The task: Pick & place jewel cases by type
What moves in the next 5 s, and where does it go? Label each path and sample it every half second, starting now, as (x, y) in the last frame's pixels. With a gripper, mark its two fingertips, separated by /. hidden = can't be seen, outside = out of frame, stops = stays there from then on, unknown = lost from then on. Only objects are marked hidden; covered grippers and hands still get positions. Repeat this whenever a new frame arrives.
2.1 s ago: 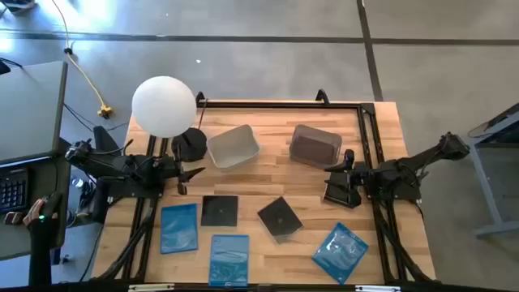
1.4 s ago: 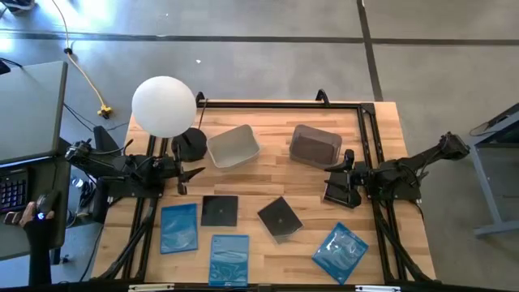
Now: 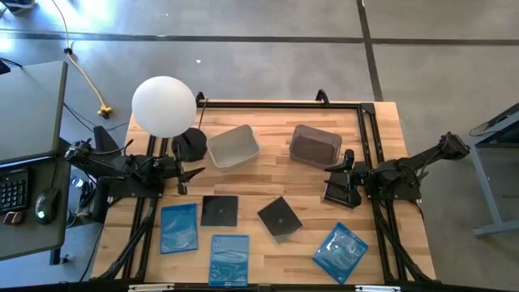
robot's left gripper: (204, 160)/(206, 169) (204, 160)/(206, 169) (204, 160)/(206, 169) (204, 160)/(206, 169) (205, 165)/(205, 174) (206, 170)/(205, 177) (206, 170)/(206, 178) (208, 201)/(210, 207) (202, 204)/(207, 208) (200, 203)/(206, 205) (204, 205)/(210, 208)
robot's right gripper: (325, 182)/(325, 172) (325, 182)/(325, 172) (325, 182)/(325, 172) (325, 182)/(325, 172) (325, 182)/(325, 172) (326, 179)/(325, 168) (328, 166)/(329, 156) (298, 175)/(298, 164) (262, 195)/(261, 185) (252, 206)/(249, 197) (252, 208)/(248, 199)

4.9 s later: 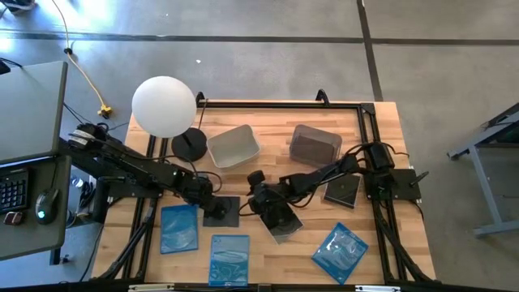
black CD jewel case: (221, 212) (224, 212) (229, 216) (234, 211) (235, 207) (237, 208) (239, 208) (239, 209) (240, 211) (241, 214) (243, 217)
robot's left gripper: (203, 205)/(209, 207) (207, 207)/(213, 209) (214, 208)/(220, 210) (213, 210)/(219, 212) (213, 210)/(219, 212) (214, 209)/(217, 215) (218, 214)/(224, 215) (217, 215)/(224, 215) (220, 215)/(226, 214) (224, 214)/(229, 214) (225, 217)/(230, 217)
robot's right gripper: (251, 207)/(247, 198) (252, 215)/(246, 208) (250, 214)/(244, 208) (250, 207)/(245, 200) (258, 202)/(254, 194) (257, 195)/(255, 186) (258, 201)/(256, 192) (259, 209)/(255, 200) stops

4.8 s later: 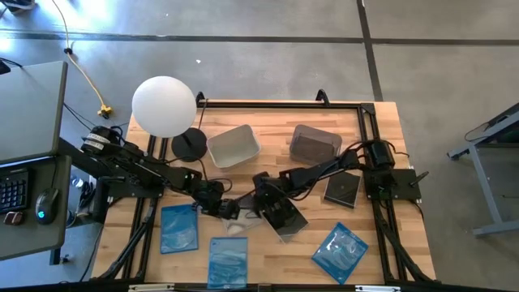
black CD jewel case: (242, 216) (244, 219) (242, 226) (236, 232) (233, 232) (235, 231) (236, 230) (237, 229) (238, 230) (240, 232) (242, 231)
robot's left gripper: (224, 216)/(230, 216) (225, 218)/(231, 218) (227, 229)/(232, 229) (217, 235)/(223, 235) (210, 231)/(217, 232) (217, 230)/(223, 231) (218, 226)/(224, 226) (217, 229)/(223, 229) (224, 234)/(230, 234) (227, 232)/(233, 232) (230, 229)/(236, 229)
robot's right gripper: (259, 212)/(255, 203) (259, 212)/(255, 204) (260, 219)/(255, 211) (259, 229)/(253, 221) (260, 229)/(255, 221) (260, 229)/(254, 220) (257, 224)/(252, 216) stops

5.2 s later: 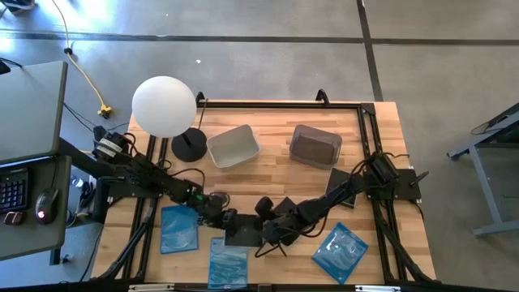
black CD jewel case: (243, 230) (238, 230) (239, 227) (240, 226) (247, 222) (255, 205) (267, 173) (255, 160) (242, 151) (238, 142) (238, 136)
robot's left gripper: (234, 226)/(239, 226) (239, 225)/(244, 224) (238, 224)/(243, 224) (240, 224)/(243, 224) (242, 221)/(244, 222) (253, 204)/(253, 205) (263, 174)/(264, 174) (253, 162)/(254, 163) (240, 155)/(240, 155) (233, 154)/(233, 154) (239, 146)/(239, 146)
robot's right gripper: (261, 223)/(256, 216) (258, 223)/(253, 215) (259, 219)/(254, 211) (262, 211)/(259, 202) (275, 185)/(273, 177) (288, 162)/(290, 153) (292, 164)/(295, 153) (292, 166)/(294, 155) (292, 166)/(295, 155) (291, 172)/(293, 161) (291, 175)/(292, 164)

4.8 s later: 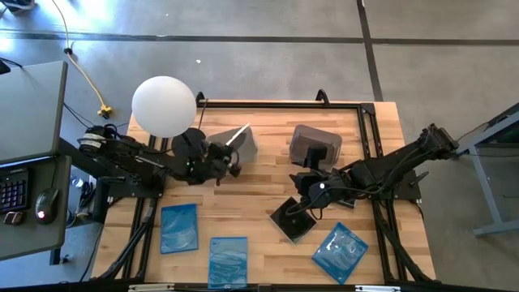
black CD jewel case: (237, 136) (240, 136) (234, 141) (235, 145) stops
robot's left gripper: (234, 146)/(235, 147) (235, 143)/(237, 145) (229, 134)/(233, 137) (245, 135)/(248, 139) (245, 171)/(247, 176) (257, 194)/(260, 198) (275, 202)/(276, 206) (276, 197)/(277, 203) (278, 200)/(281, 207) (281, 205)/(284, 211) (281, 211)/(284, 217)
robot's right gripper: (291, 175)/(292, 163) (291, 177)/(292, 166) (289, 179)/(290, 168) (290, 196)/(288, 185) (298, 225)/(293, 215) (306, 231)/(299, 222) (310, 231)/(304, 224) (310, 233)/(304, 225) (308, 234)/(304, 227) (310, 239)/(305, 231) (305, 231)/(300, 224)

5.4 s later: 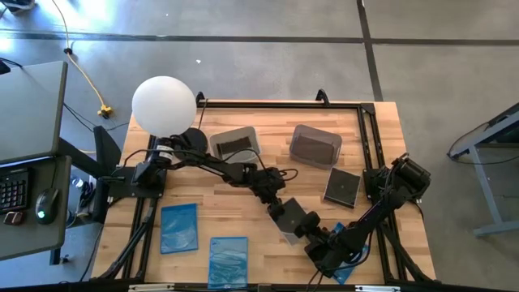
black CD jewel case: (293, 221) (286, 222) (275, 229) (264, 234) (255, 233) stops
robot's left gripper: (281, 211)/(284, 218) (272, 215)/(275, 221) (252, 229)/(256, 236) (248, 228)/(252, 235) (232, 232)/(237, 240) (229, 232)/(232, 241) (241, 232)/(238, 243) (253, 238)/(250, 250) (258, 243)/(256, 255) (260, 245)/(259, 257) (255, 241)/(254, 253)
robot's right gripper: (304, 229)/(299, 223) (300, 227)/(295, 221) (288, 229)/(282, 224) (282, 230)/(276, 226) (275, 232)/(268, 228) (272, 224)/(266, 218) (276, 216)/(272, 206) (271, 205)/(269, 195) (271, 208)/(269, 200) (271, 211)/(269, 203) (270, 212)/(268, 205)

